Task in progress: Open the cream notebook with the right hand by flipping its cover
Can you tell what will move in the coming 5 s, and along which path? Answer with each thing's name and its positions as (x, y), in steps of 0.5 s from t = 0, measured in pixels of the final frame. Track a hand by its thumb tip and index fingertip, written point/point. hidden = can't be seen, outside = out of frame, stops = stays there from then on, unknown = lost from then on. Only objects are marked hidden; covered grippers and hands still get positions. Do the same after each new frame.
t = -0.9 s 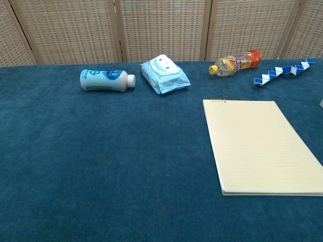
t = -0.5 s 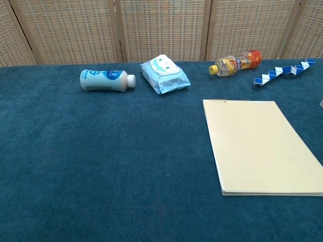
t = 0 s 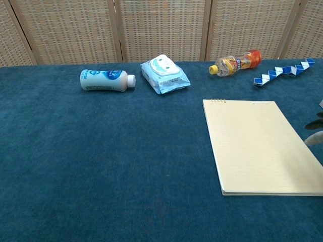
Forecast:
cream spiral notebook: (262, 148) (262, 148) (262, 148) (262, 148) (262, 148) (258, 145) (249, 136) (241, 129) (237, 127) (237, 131) (251, 160)
right five-fingered robot hand: (322, 176)/(305, 143) (322, 187)/(292, 154) (320, 192)/(285, 159) (320, 195)/(287, 162) (318, 196)/(285, 164) (310, 189)/(279, 157) (295, 166)/(269, 135) (279, 153)/(251, 123) (265, 142)/(252, 128) (264, 137)/(257, 124) (288, 155)/(276, 141)

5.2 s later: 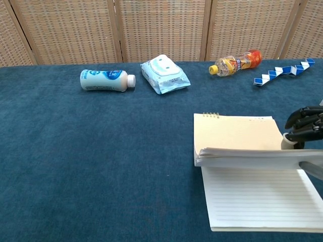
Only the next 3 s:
cream spiral notebook: (258, 174) (272, 209) (266, 197) (236, 158) (221, 147) (212, 149) (212, 151)
blue and white snake puzzle: (284, 72) (284, 72) (284, 72) (284, 72) (285, 71) (289, 71) (297, 72)
right five-fingered robot hand: (300, 164)/(285, 150) outside (299, 116)/(289, 90) (268, 81)/(265, 64) (253, 70)/(254, 57) (265, 68)/(269, 49) (276, 72)/(280, 33)

